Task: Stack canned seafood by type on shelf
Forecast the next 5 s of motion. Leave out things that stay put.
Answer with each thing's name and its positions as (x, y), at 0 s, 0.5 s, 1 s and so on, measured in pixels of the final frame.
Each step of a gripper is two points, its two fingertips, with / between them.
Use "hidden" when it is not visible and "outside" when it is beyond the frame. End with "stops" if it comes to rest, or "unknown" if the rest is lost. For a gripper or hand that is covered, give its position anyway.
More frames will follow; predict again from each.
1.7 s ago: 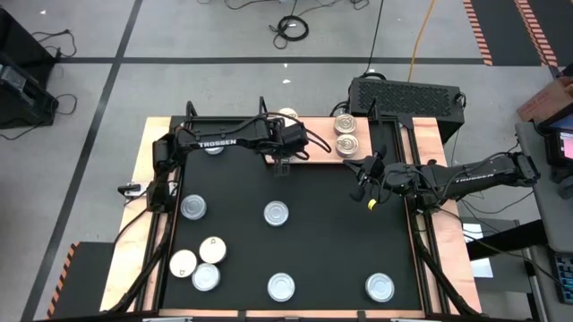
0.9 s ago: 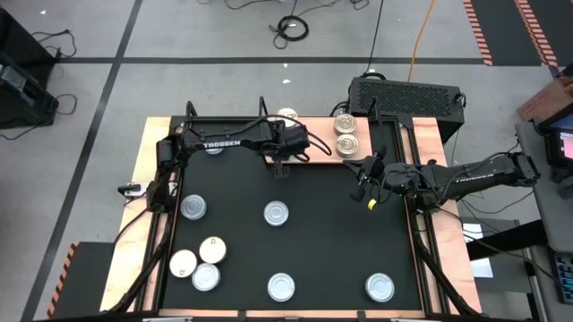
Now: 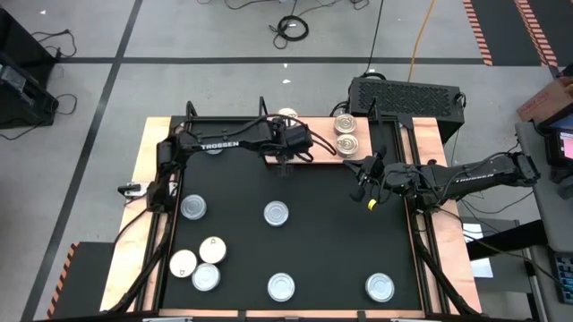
gold pull-tab can: (212, 250) (212, 250) (212, 250) hidden hidden (212, 250) (212, 250) (212, 249) (210, 248) (210, 242) (232, 232)
left gripper: (288, 130)/(286, 159) (268, 156)/(263, 187) (247, 182)/(240, 215) (233, 217)/(215, 241) (226, 242)/(201, 255) (224, 249)/(197, 252) (225, 248)/(198, 247) (225, 248)/(198, 244) (223, 248)/(197, 243) (223, 245)/(197, 238) (246, 236)/(220, 230)
right gripper: (344, 161)/(346, 165) (332, 180)/(333, 184) (320, 199)/(320, 203) (315, 223)/(316, 226) (313, 237)/(315, 240) (313, 235)/(315, 238) (314, 232)/(316, 236) (316, 231)/(318, 234) stops

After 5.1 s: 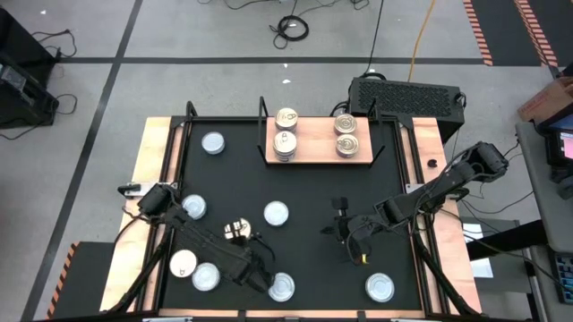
gold pull-tab can: (237, 231) (268, 211) (313, 174) (333, 152) (345, 140) (347, 133) (346, 127) stops
left gripper: (251, 234)/(225, 229) (280, 214)/(255, 209) (310, 163)/(314, 186) (329, 141)/(333, 164) (341, 129)/(343, 152) (344, 122)/(344, 144) (342, 114)/(340, 138) (339, 107)/(339, 137) (325, 108)/(327, 141) (268, 137)/(274, 164) (244, 150)/(253, 174)
right gripper: (321, 230)/(322, 233) (338, 210)/(339, 214) (345, 200)/(346, 204) (350, 195)/(352, 199) (354, 192)/(355, 195) (356, 190)/(358, 193) (355, 186)/(357, 190) (353, 179)/(355, 183) (351, 168)/(353, 174) (348, 138)/(348, 158) (346, 121)/(344, 147)

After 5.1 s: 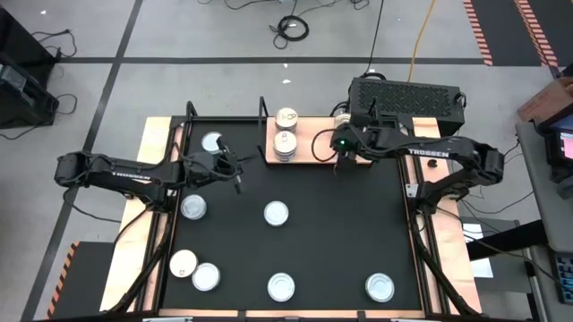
left gripper: (244, 150)/(252, 174) (243, 150)/(252, 173) (243, 148)/(252, 172) (243, 148)/(252, 172) (243, 148)/(252, 172) (243, 148)/(252, 172) (243, 148)/(252, 172) (243, 148)/(252, 172) (243, 148)/(252, 172) (243, 155)/(251, 177) (239, 189)/(236, 206)
right gripper: (346, 119)/(344, 146) (346, 114)/(345, 140) (346, 113)/(346, 137) (347, 112)/(347, 135) (348, 109)/(348, 133) (348, 107)/(348, 131) (347, 107)/(347, 131) (348, 107)/(348, 131) (347, 106)/(347, 132) (341, 113)/(340, 143) (327, 157)/(329, 182)

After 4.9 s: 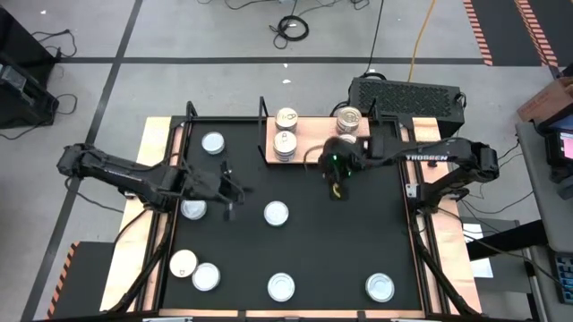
gold pull-tab can: (183, 263) (183, 263) (183, 263) (183, 263) (184, 264) (188, 269) (223, 257) (255, 228) (275, 211) stops
silver can: (206, 276) (206, 276) (206, 276) (206, 276) (207, 277) (214, 279) (221, 283) stops
left gripper: (245, 182)/(246, 199) (211, 218)/(197, 236) (201, 247)/(182, 254) (199, 256)/(179, 258) (198, 264)/(177, 261) (201, 267)/(178, 261) (235, 249)/(212, 251) (264, 219)/(244, 226) (283, 200)/(264, 211) (285, 198)/(266, 209) (273, 190)/(254, 201)
right gripper: (331, 148)/(333, 175) (311, 191)/(314, 209) (308, 197)/(312, 214) (308, 197)/(313, 214) (309, 197)/(314, 214) (310, 197)/(314, 214) (314, 197)/(318, 214) (316, 196)/(320, 214) (317, 196)/(320, 214) (309, 198)/(313, 216) (287, 202)/(294, 224)

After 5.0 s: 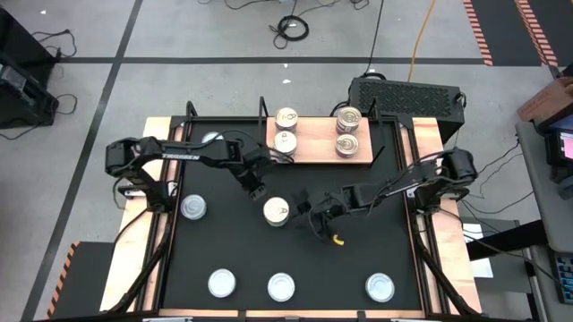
gold pull-tab can: (276, 210) (276, 210) (278, 206) (277, 198) (292, 178) (330, 149) (343, 142) (347, 140) stops
left gripper: (273, 190)/(254, 201) (265, 180)/(261, 192) (269, 180)/(268, 186) (267, 179)/(265, 185) (260, 171)/(259, 176) stops
right gripper: (287, 202)/(294, 224) (280, 199)/(287, 222) (278, 194)/(285, 217) (278, 186)/(284, 209) (295, 166)/(298, 190) (333, 139)/(333, 162) (346, 131)/(345, 154) stops

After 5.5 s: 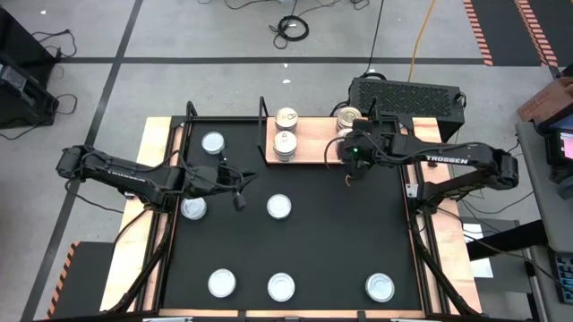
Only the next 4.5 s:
silver can: (278, 207) (278, 206) (278, 206) (279, 205) (280, 202) (280, 201) (304, 184) (322, 146) (324, 134) (321, 130)
left gripper: (258, 173)/(257, 178) (264, 180)/(262, 193) (271, 187)/(267, 208) (276, 193)/(271, 219) (278, 191)/(273, 215) (278, 191)/(273, 213) (301, 173)/(298, 196) (318, 134)/(317, 157) (321, 122)/(319, 146) (318, 118)/(316, 141)
right gripper: (349, 127)/(347, 156) (339, 151)/(337, 174) (328, 175)/(328, 191) (320, 194)/(320, 206) (320, 194)/(320, 206) (320, 194)/(320, 206) (329, 186)/(329, 198) (335, 185)/(335, 196) stops

